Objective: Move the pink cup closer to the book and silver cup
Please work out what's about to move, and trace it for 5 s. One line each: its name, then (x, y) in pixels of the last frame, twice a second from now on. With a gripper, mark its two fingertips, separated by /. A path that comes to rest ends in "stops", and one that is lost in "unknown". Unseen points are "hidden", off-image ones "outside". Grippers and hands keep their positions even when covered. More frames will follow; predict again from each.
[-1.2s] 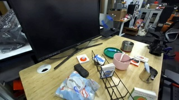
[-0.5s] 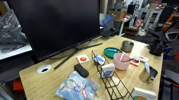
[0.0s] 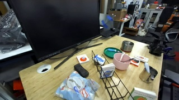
gripper: (159, 27)/(157, 31) (157, 37)/(153, 41) (157, 37)/(153, 41) (147, 42)/(140, 45) (143, 45)/(132, 46) (143, 47)/(131, 47) (141, 51)/(129, 49) (140, 52)/(128, 49) (135, 55)/(124, 52) (131, 56)/(121, 53) (131, 58)/(121, 55)

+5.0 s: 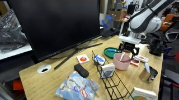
pink cup with utensils: (122, 61) (122, 61) (122, 61) (122, 61) (123, 59) (126, 60) (127, 63) (129, 67) (130, 71) (133, 73) (133, 74)
gripper: (131, 58)/(121, 55) (129, 59)/(122, 56) (127, 59)/(125, 58) (126, 59)/(125, 58) (126, 56)/(124, 55) (124, 55)/(123, 54) (121, 56)/(120, 56) (119, 59)/(118, 60) (120, 65)/(119, 65) (122, 67)/(121, 68) (123, 64)/(119, 68)

